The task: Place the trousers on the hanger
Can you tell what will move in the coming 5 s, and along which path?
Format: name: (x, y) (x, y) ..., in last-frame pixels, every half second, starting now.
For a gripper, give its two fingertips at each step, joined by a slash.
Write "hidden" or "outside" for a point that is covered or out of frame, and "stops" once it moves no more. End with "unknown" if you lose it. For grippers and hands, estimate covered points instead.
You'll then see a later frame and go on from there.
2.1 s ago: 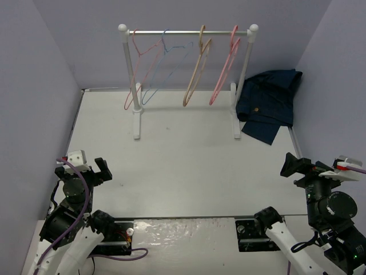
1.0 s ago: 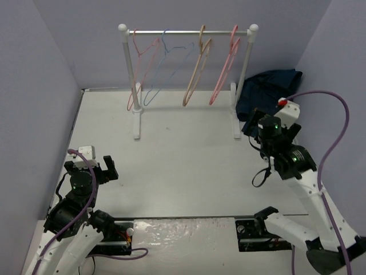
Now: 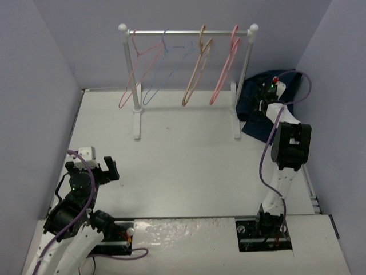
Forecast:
dark blue denim trousers: (268, 104) (268, 103) (268, 103) (274, 104) (240, 133) (214, 159) (210, 164) (210, 164) (203, 161) (187, 156) (184, 159)
left gripper: (68, 163)/(108, 158) (70, 162)/(109, 157) (71, 160)/(110, 157) (66, 165)/(105, 160) (63, 158)/(99, 155) (67, 161)/(101, 157) (104, 162)/(130, 157) (121, 161)/(138, 156) (125, 151)/(131, 150) (110, 124)/(115, 123) (107, 127)/(114, 125)
right gripper: (258, 87)/(278, 95) (264, 85)/(277, 90) (270, 82)/(276, 85) (267, 69)/(272, 70) (219, 118)/(224, 119) (177, 152)/(182, 152) (183, 150)/(210, 153) (197, 145)/(227, 151) (202, 146)/(232, 151) (203, 145)/(234, 149) (204, 145)/(235, 149)

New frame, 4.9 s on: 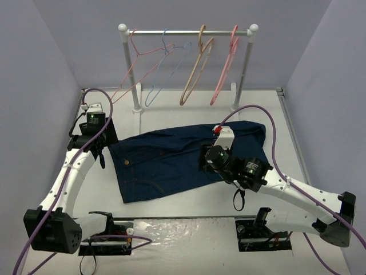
dark blue denim trousers: (184, 159) (184, 159) (183, 160) (183, 161) (183, 161) (181, 161) (178, 160) (178, 160) (178, 160) (177, 160) (175, 160)
left gripper: (104, 123)/(110, 121) (124, 154)/(140, 153) (116, 159)/(128, 156) (90, 150)/(113, 148) (95, 141)/(123, 139) (100, 144)/(126, 143) stops
right gripper: (204, 145)/(235, 149) (206, 142)/(237, 146) (220, 141)/(248, 147) (244, 141)/(263, 152) (248, 144)/(261, 154) (221, 148)/(226, 149) (193, 150)/(204, 154) (225, 137)/(248, 144) (226, 140)/(242, 146) (216, 139)/(221, 141) (170, 160)/(174, 161)

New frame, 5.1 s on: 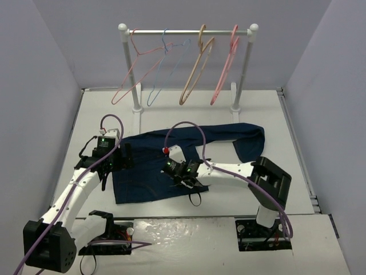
dark blue denim trousers: (174, 160) (174, 161) (174, 161) (174, 161) (179, 162) (202, 165) (218, 169) (215, 169) (203, 168) (210, 167) (210, 167)
left gripper: (101, 145)/(128, 144) (101, 146)/(128, 144) (101, 146)/(128, 144) (101, 146)/(128, 144) (101, 146)/(128, 144) (101, 146)/(128, 144) (132, 149)/(160, 152) (173, 160)/(190, 161) (148, 147)/(155, 145) (120, 137)/(135, 132) (174, 157)/(190, 157)
right gripper: (164, 163)/(168, 164) (172, 147)/(198, 144) (206, 144)/(229, 144) (199, 150)/(211, 150) (201, 151)/(206, 151) (231, 146)/(236, 145) (240, 148)/(245, 147) (238, 147)/(244, 146) (239, 146)/(245, 145) (242, 142)/(248, 141) (239, 140)/(244, 139)

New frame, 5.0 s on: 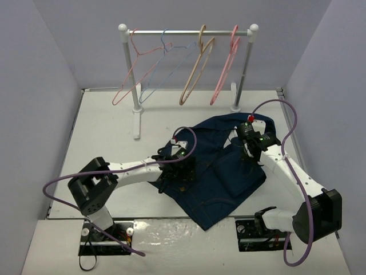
dark blue denim trousers: (210, 167) (190, 166) (177, 166) (176, 166) (171, 167) (166, 167) stops
left gripper: (178, 159)/(193, 159) (148, 151)/(154, 151) (135, 143)/(150, 143) (147, 146)/(163, 145) (135, 147)/(142, 145) (115, 144)/(122, 143) (124, 153)/(139, 152) (127, 157)/(147, 155) (112, 146)/(136, 145) (106, 143)/(132, 142) (107, 144)/(133, 144)
right gripper: (239, 140)/(244, 139) (247, 135)/(253, 134) (251, 133)/(256, 132) (248, 135)/(254, 134) (248, 137)/(253, 136) (247, 141)/(253, 140) (236, 147)/(242, 148) (227, 151)/(237, 154) (225, 148)/(242, 152) (232, 141)/(249, 146) (238, 142)/(248, 146)

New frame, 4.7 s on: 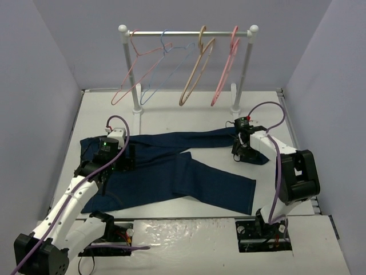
dark blue denim trousers: (165, 169) (165, 169) (166, 168) (167, 167) (171, 170) stops
right gripper: (236, 141)/(251, 147) (241, 144)/(246, 145) (259, 124)/(264, 125) (277, 104)/(282, 105) (283, 116)/(288, 118) (269, 118)/(282, 123) (259, 118)/(278, 127) (262, 125)/(275, 136) (262, 126)/(275, 137) (263, 128)/(275, 138) (264, 130)/(274, 138)

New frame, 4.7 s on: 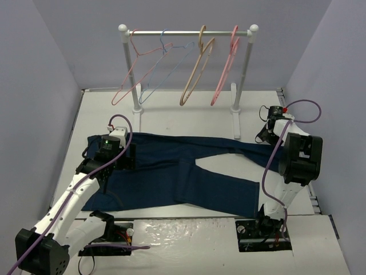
dark blue denim trousers: (173, 171) (173, 171) (173, 171) (174, 169) (176, 166) stops
left gripper: (108, 144)/(133, 144) (108, 144)/(133, 144) (108, 144)/(133, 144) (108, 145)/(133, 145) (107, 144)/(133, 144) (106, 144)/(131, 144) (104, 144)/(130, 144) (102, 146)/(129, 145) stops
right gripper: (264, 128)/(275, 139) (265, 131)/(274, 138) (266, 133)/(272, 138) (270, 128)/(274, 131) (273, 106)/(283, 112) (262, 106)/(280, 117) (244, 137)/(264, 147) (269, 118)/(286, 128) (268, 116)/(281, 124) (268, 121)/(274, 124) (278, 126)/(283, 130)

